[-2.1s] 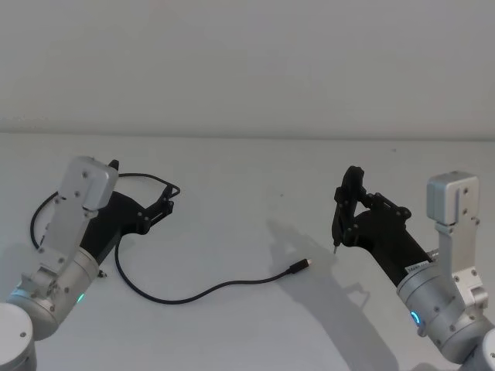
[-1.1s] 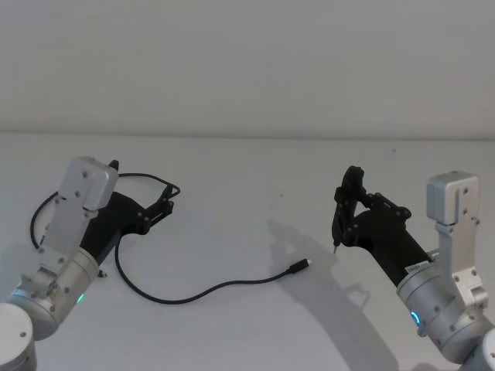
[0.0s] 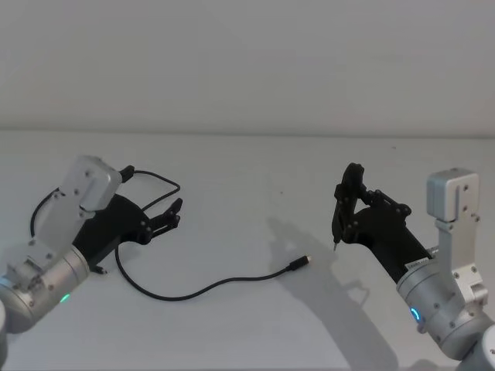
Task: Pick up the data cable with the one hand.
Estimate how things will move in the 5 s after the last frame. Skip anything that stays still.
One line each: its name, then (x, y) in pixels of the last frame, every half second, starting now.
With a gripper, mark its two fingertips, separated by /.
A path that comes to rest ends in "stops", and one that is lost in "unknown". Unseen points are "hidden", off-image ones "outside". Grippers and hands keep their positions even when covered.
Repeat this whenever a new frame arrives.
robot's left gripper: (133, 169)/(179, 202) (134, 191)/(167, 234) (137, 210)/(160, 258) (161, 222)/(179, 271) (182, 234)/(201, 280) (193, 240)/(215, 281) (202, 244)/(225, 285) (208, 246)/(230, 286) (211, 247)/(232, 285) (216, 255)/(228, 276) (219, 263)/(221, 267)

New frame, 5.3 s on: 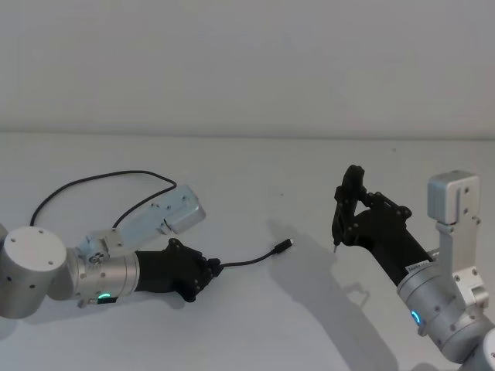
black data cable: (135, 231) (142, 225) (150, 218) (153, 217) (156, 217) stops
black voltage tester pen: (346, 204) (350, 183) (364, 158) (383, 154) (402, 149) (403, 155) (401, 161) (400, 163) stops
robot's left gripper: (220, 262)/(221, 265) (232, 247)/(234, 250) (247, 233)/(248, 237) (251, 230)/(252, 235) stops
robot's right gripper: (339, 187)/(354, 182) (345, 164)/(360, 161) (363, 141)/(377, 139) (393, 126)/(407, 126) (407, 127)/(421, 128) (404, 135)/(417, 136) (402, 140)/(415, 140) (401, 140)/(414, 141) (399, 141)/(412, 142) (400, 143)/(413, 143) (402, 143)/(416, 144)

